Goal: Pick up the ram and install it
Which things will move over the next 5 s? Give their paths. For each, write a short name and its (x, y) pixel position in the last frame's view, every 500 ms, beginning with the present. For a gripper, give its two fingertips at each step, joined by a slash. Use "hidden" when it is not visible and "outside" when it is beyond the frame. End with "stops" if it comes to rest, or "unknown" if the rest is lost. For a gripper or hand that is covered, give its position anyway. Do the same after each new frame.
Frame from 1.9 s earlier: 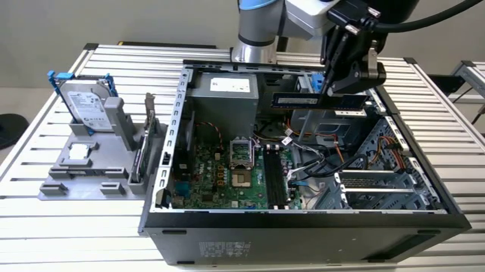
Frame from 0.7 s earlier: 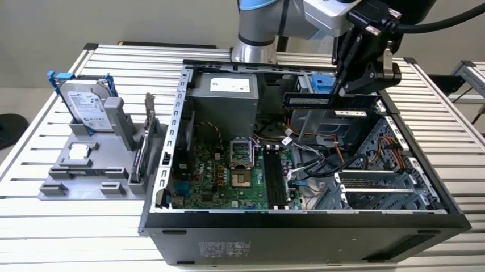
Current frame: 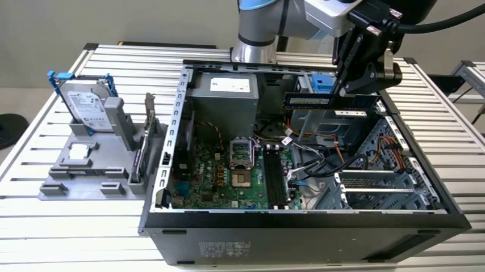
RAM stick: (331, 102) (330, 100) (329, 97) (327, 94) (326, 91) (324, 87) (323, 84) (322, 81) (321, 79) stops
gripper: (336, 103)/(336, 103) (335, 102)/(335, 102) (334, 99)/(334, 99) (332, 95)/(332, 95) (331, 92)/(331, 92) (329, 89)/(329, 89) (328, 86)/(328, 86) (326, 83)/(326, 83) (325, 80)/(325, 80) stops

